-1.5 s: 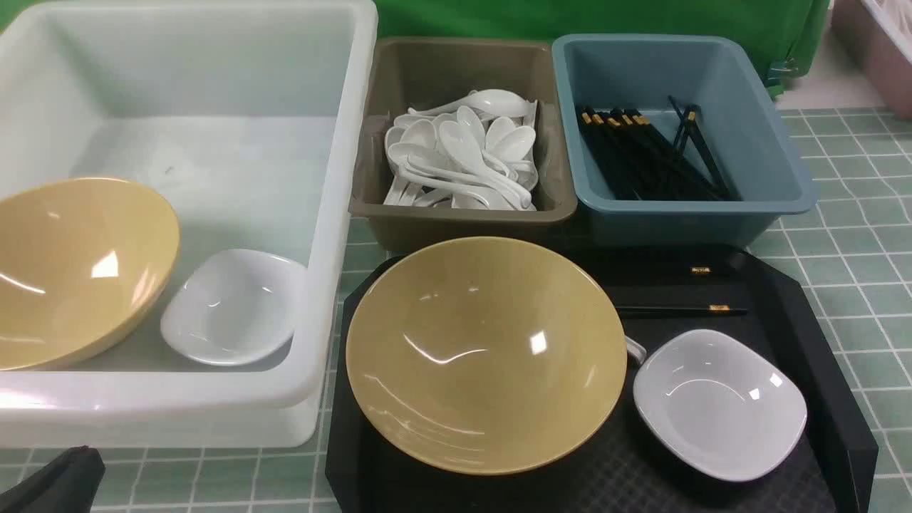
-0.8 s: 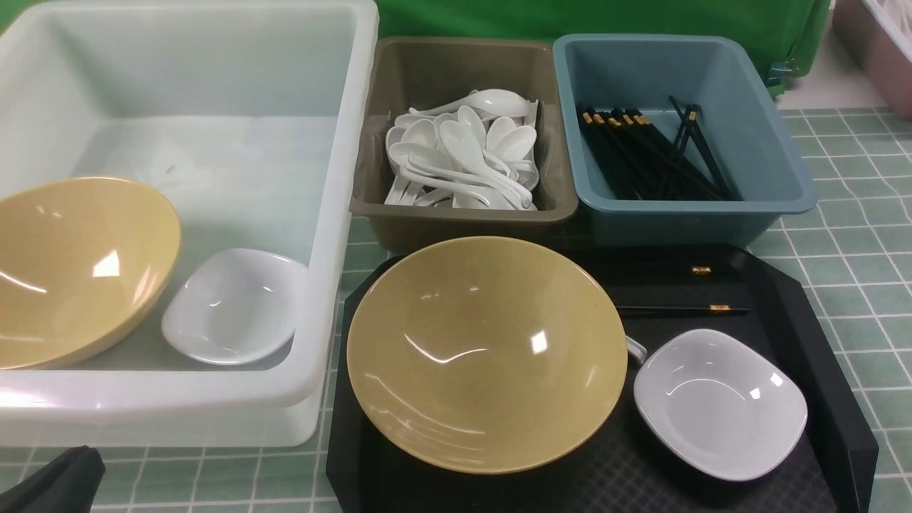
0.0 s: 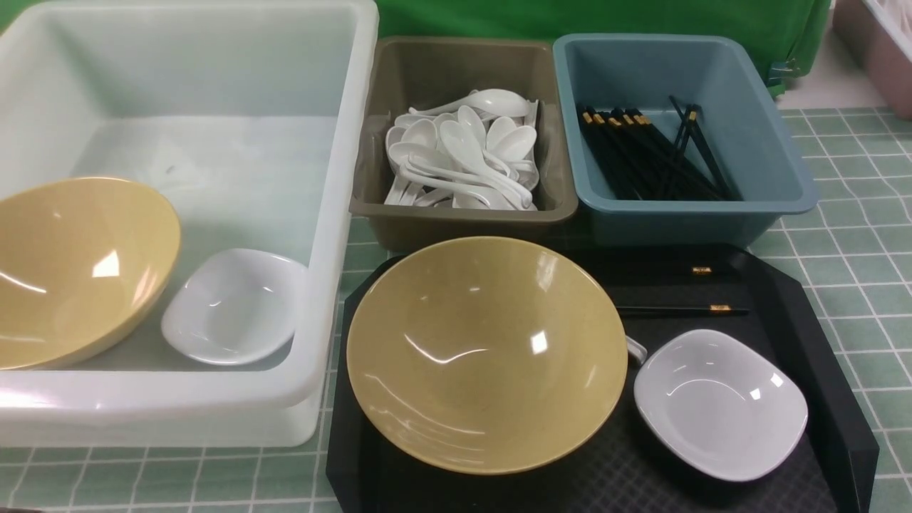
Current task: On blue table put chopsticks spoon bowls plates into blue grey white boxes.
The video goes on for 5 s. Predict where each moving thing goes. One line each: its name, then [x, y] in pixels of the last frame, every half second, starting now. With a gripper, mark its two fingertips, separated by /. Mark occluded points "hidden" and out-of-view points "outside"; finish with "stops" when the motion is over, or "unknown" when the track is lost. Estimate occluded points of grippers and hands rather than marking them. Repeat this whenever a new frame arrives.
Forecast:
large tan bowl: [486, 355] [486, 355] [486, 355] [486, 355] [486, 355] [534, 390] [537, 390] [529, 383] [444, 317] [165, 132] [74, 223]
robot's left gripper: outside outside outside [326, 236]/[326, 236] [534, 360]/[535, 360] [640, 442]/[640, 442] [450, 273]/[481, 299] [451, 323]/[470, 340] [453, 222]/[454, 223] outside outside
robot's right gripper: outside outside outside outside [821, 468]/[824, 466] [806, 475]/[809, 473] [806, 473]/[810, 470] [808, 461]/[813, 458] stops

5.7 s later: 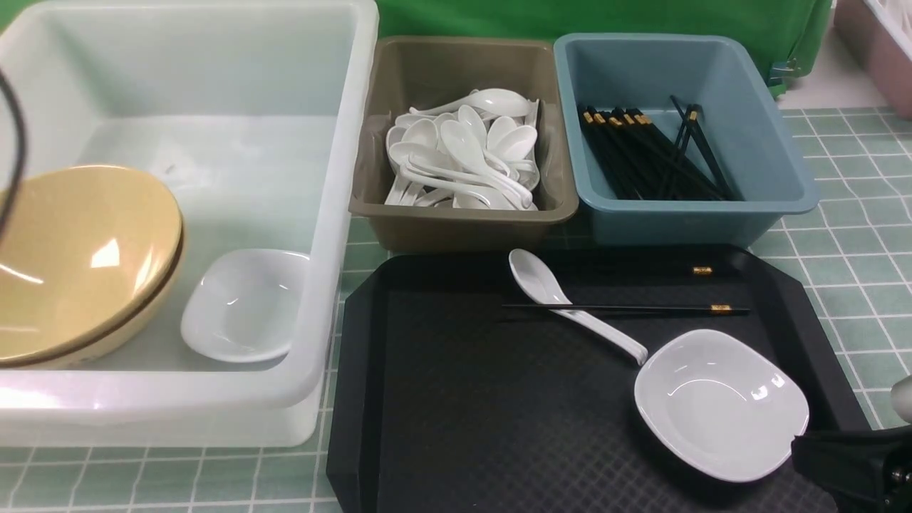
small white dish: [720, 405] [714, 409] [709, 414] [560, 309] [316, 131] [249, 246] [249, 301] stops
white soup spoon: [569, 305] [569, 305] [569, 305] [569, 305] [569, 305] [569, 305] [569, 305] [569, 305] [569, 305] [563, 311] [492, 323]
black chopstick with gold band: [626, 308] [626, 308] [626, 308] [626, 308] [626, 308] [626, 308] [626, 308] [626, 308] [626, 308] [626, 315] [627, 327]
robot's left gripper: outside [35, 407]/[36, 407] outside outside stops
robot's right gripper: [802, 454]/[812, 448] [753, 369]/[791, 347] [730, 395]/[756, 380] [692, 254]/[698, 252] [392, 124]/[398, 125] [295, 216]/[309, 211] [267, 225]/[294, 219] [522, 105]/[550, 86] [628, 324]/[646, 304] [606, 368]/[627, 353] [551, 394]/[562, 385]

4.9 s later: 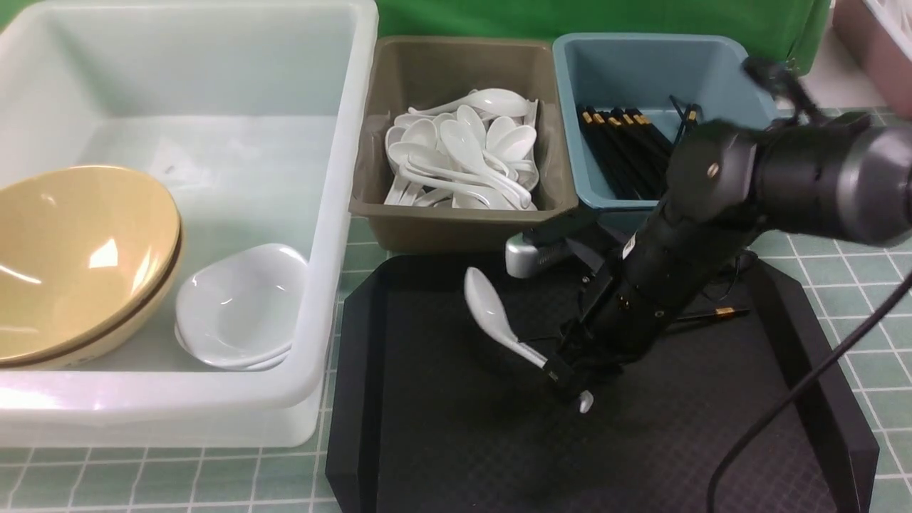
white soup spoon: [517, 338] [443, 241] [447, 110] [437, 154] stops
black chopstick with gold band: [627, 326] [627, 329] [627, 329] [627, 329] [627, 329] [628, 332] [632, 343] [634, 351] [636, 332] [637, 206] [639, 92]
black chopstick with gold band: [614, 271] [614, 271] [614, 271] [614, 271] [616, 275] [625, 296] [629, 316] [624, 324] [621, 330] [625, 325] [628, 321]
robot's right gripper: [560, 397]/[573, 387] [458, 260]/[470, 252] [460, 148]/[482, 141] [688, 212]/[692, 209] [729, 268]/[732, 266] [699, 265]/[702, 264] [701, 342]/[704, 340] [658, 345]/[674, 324] [653, 379]/[663, 364] [638, 339]/[642, 334] [626, 93]/[639, 87]

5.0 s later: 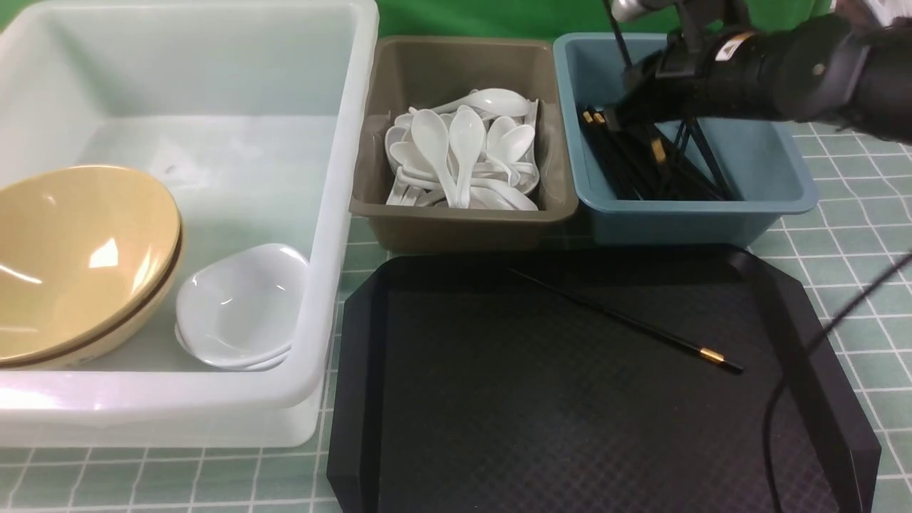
black chopstick with gold band: [638, 88] [649, 141] [650, 144] [650, 144] [650, 144] [650, 144] [650, 144] [650, 144] hidden [649, 144] [647, 147]
black chopstick with gold band: [628, 321] [628, 321] [626, 327] [628, 333] [629, 334] [630, 335] [632, 344] [615, 356] [606, 214] [658, 101] [666, 149]
robot's right gripper: [626, 83]/[636, 78] [637, 260]/[662, 249] [663, 355]/[676, 345] [648, 283]/[653, 278] [673, 212]/[676, 210] [635, 313]/[649, 290] [634, 356]/[643, 341] [603, 385]/[604, 378] [577, 183]/[581, 176] [642, 89]/[649, 86] [657, 77]/[686, 64]

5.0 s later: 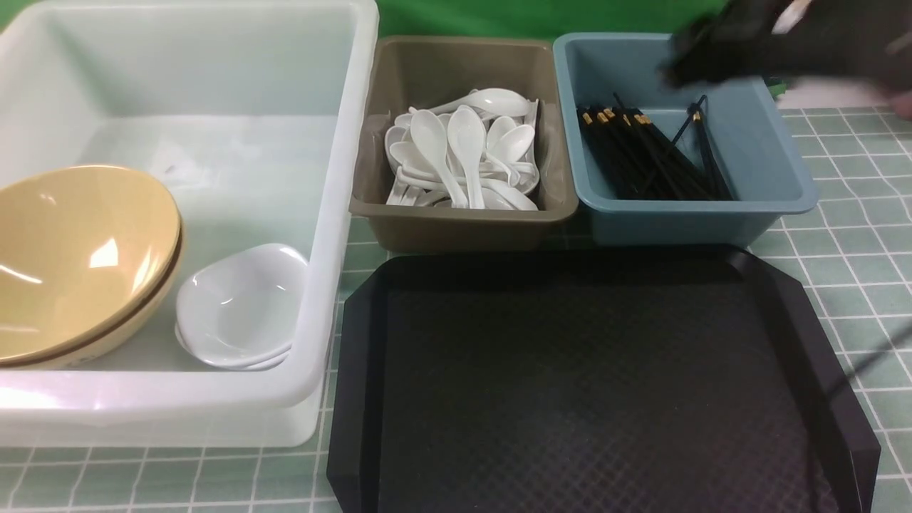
robot's left gripper: outside outside outside outside outside outside outside outside [75, 454]/[75, 454] [81, 463]/[81, 463] [81, 463]/[81, 463]
robot's right gripper: [664, 62]/[693, 49] outside outside outside outside outside stops

